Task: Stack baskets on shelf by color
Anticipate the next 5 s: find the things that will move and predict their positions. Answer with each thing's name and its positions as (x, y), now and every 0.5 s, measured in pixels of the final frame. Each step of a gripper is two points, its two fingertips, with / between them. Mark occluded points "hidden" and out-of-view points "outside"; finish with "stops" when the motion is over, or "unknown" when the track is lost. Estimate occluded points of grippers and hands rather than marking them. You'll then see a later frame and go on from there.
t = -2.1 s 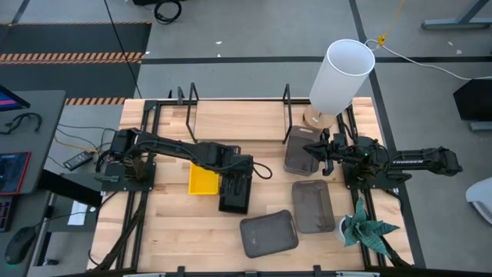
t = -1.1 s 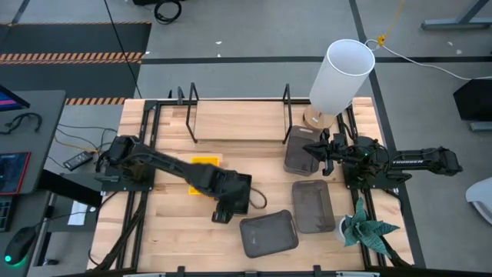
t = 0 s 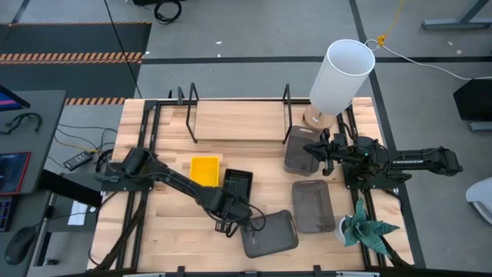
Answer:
black basket: (237, 189) (241, 170) (241, 145) (218, 118) (209, 116) (207, 117) stops
robot's left gripper: (234, 203)/(234, 209) (239, 185)/(239, 187) (240, 159)/(240, 162) (219, 128)/(220, 130) (209, 130)/(209, 132) (207, 129)/(207, 131) (206, 127)/(206, 131) (207, 127)/(208, 133) (211, 126)/(214, 133) (215, 126)/(218, 133) (210, 132)/(212, 138)

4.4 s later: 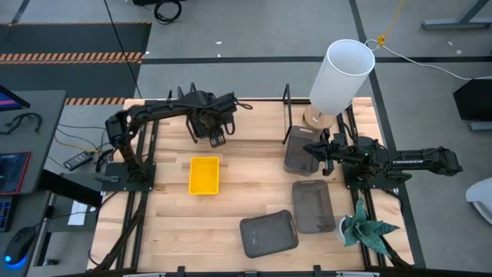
robot's left gripper: (216, 128)/(218, 134) (212, 132)/(214, 138) (212, 133)/(213, 136) (206, 136)/(207, 140) (206, 138)/(206, 139) (205, 135)/(205, 138) (205, 130)/(206, 139) (213, 157)/(213, 167) (211, 194)/(211, 203) (207, 191)/(208, 199) (212, 194)/(212, 195)

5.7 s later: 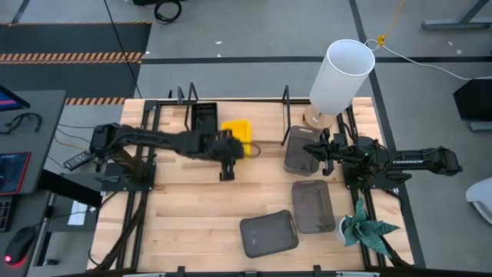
yellow basket: (236, 139) (234, 120) stops
robot's left gripper: (239, 157)/(239, 158) (240, 137)/(240, 139) (235, 132)/(235, 134) (233, 131)/(234, 137) (245, 150)/(244, 160) (242, 170)/(240, 176) (219, 172)/(218, 176) (202, 169)/(201, 172) (193, 163)/(193, 165) (188, 163)/(188, 164) (184, 159)/(184, 160)
robot's right gripper: (304, 146)/(303, 146) (304, 146)/(303, 146) (304, 146)/(304, 146) (304, 146)/(304, 146) (304, 146)/(303, 146) (304, 146)/(304, 146) (313, 135)/(313, 135) (305, 147)/(305, 147) (283, 171)/(283, 171) (260, 188)/(260, 187) (280, 175)/(282, 171)

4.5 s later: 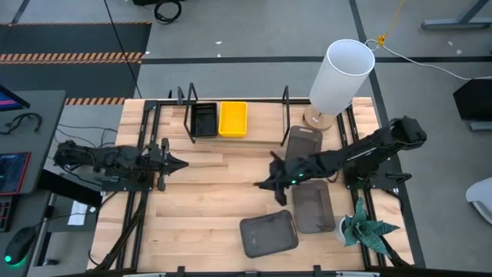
translucent gray basket: (303, 151) (303, 151) (303, 151) (306, 149) (312, 149) (307, 172) (318, 205) (315, 201) (314, 200) (312, 197) (310, 189)
translucent gray basket: (313, 206) (313, 206) (313, 206) (313, 206) (313, 206) (313, 206) (313, 206) (313, 206) (313, 205) (312, 200) (310, 191)
robot's right gripper: (260, 188)/(260, 187) (280, 175)/(282, 171) (290, 172)/(294, 164) (292, 172)/(293, 170) (300, 166)/(300, 166) (300, 209)/(300, 209) (314, 243)/(314, 243) (309, 232)/(309, 232) (309, 232)/(309, 232) (311, 228)/(310, 228) (307, 212)/(307, 208)

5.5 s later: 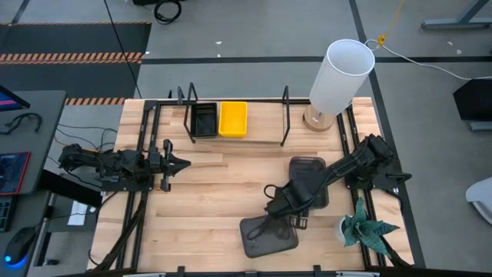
translucent gray basket: (269, 234) (269, 234) (267, 235) (263, 239) (259, 243) (250, 235) (252, 213) (277, 190) (307, 179) (310, 180) (313, 180)
robot's right gripper: (301, 210)/(303, 201) (276, 239)/(281, 232) (289, 233)/(297, 227) (291, 229)/(297, 224) (280, 228)/(280, 228) (265, 215)/(266, 214) (266, 193)/(267, 193) (298, 171)/(298, 171) (313, 156)/(313, 156) (311, 141)/(311, 140) (303, 156)/(303, 156)

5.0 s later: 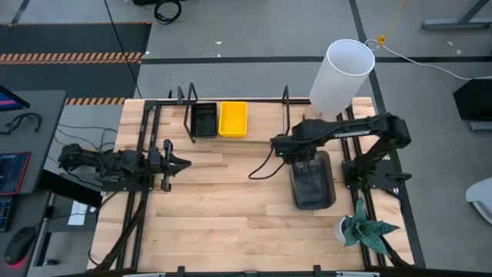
translucent gray basket: (310, 183) (314, 184) (318, 187) (321, 188) (321, 189) (321, 191) (317, 191) (301, 191) (285, 191) (267, 185) (263, 184)
translucent gray basket: (310, 183) (314, 185) (318, 188) (321, 189) (321, 190) (321, 191) (317, 191) (301, 191) (285, 191) (267, 185) (263, 184)
translucent gray basket: (313, 180) (315, 183) (319, 185) (321, 186) (321, 188) (322, 190) (317, 191) (301, 190) (285, 190) (267, 184) (263, 183)
robot's right gripper: (303, 156)/(303, 156) (308, 163)/(307, 159) (308, 164)/(308, 164) (308, 167)/(308, 164) (307, 172)/(306, 168) (308, 170)/(308, 169) (310, 170)/(309, 163) (301, 175)/(300, 167) (264, 176)/(265, 168) (253, 161)/(259, 156) (249, 166)/(254, 160)

